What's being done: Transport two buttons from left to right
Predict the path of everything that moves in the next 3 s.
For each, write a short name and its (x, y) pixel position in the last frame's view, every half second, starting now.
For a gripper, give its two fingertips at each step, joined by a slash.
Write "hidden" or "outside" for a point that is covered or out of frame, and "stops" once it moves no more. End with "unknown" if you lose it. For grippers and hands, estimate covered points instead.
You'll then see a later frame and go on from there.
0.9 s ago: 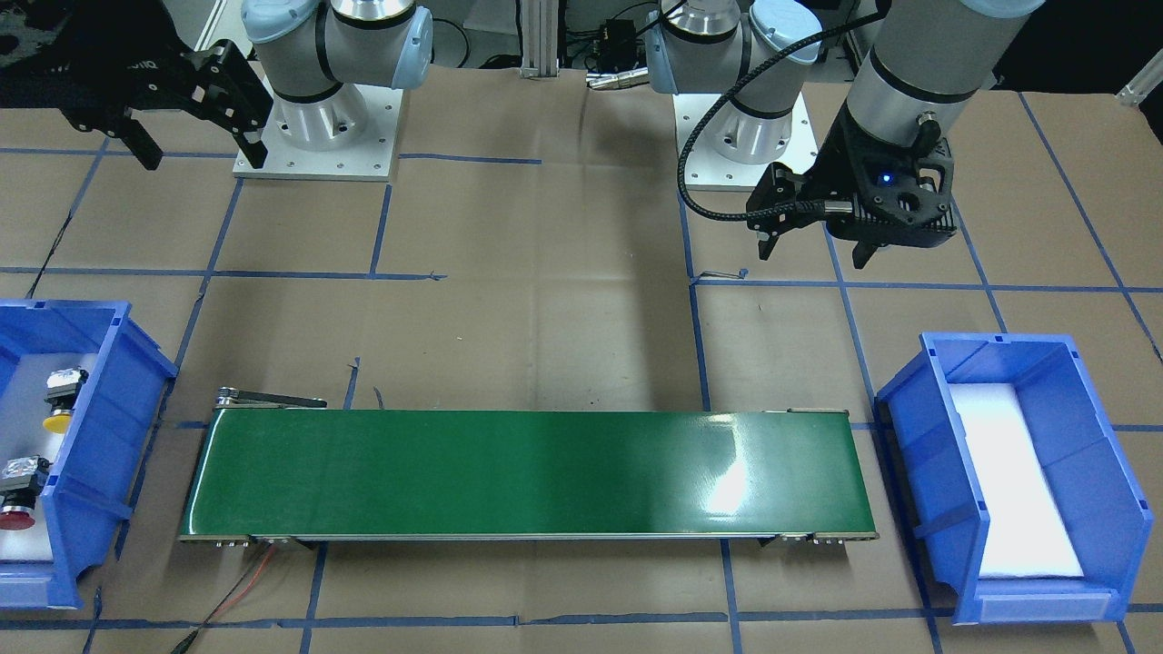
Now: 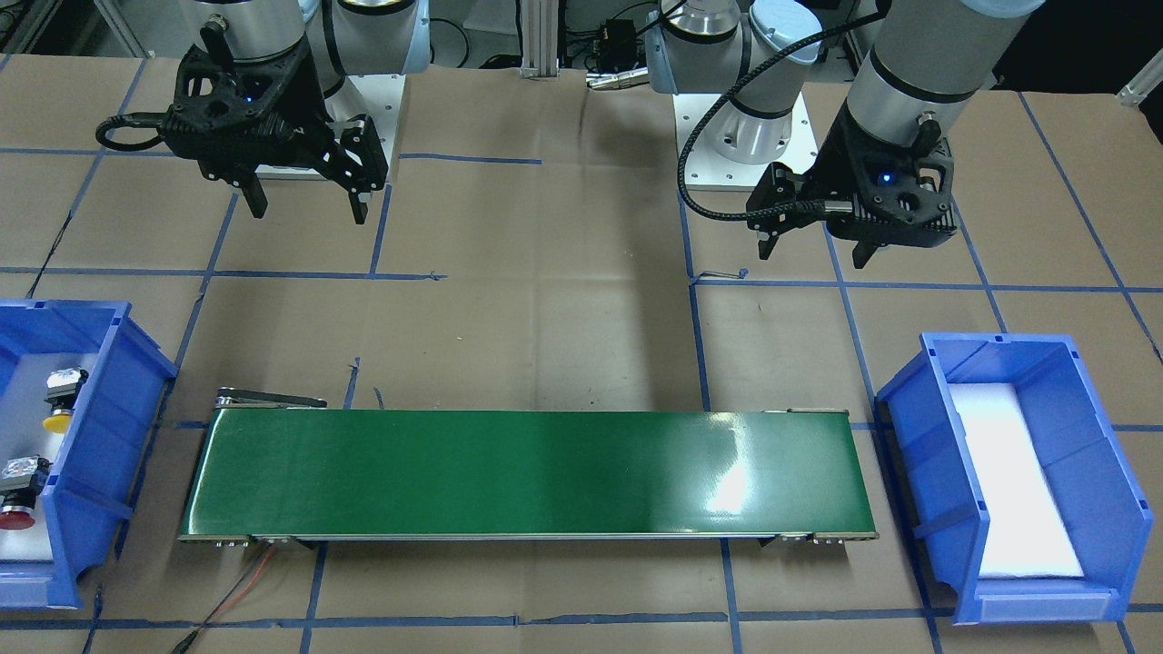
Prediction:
robot's right gripper: (359, 219)/(267, 213) (362, 208)/(269, 205) (361, 182)/(270, 179) (363, 184)/(272, 181) (361, 187)/(270, 184) stops

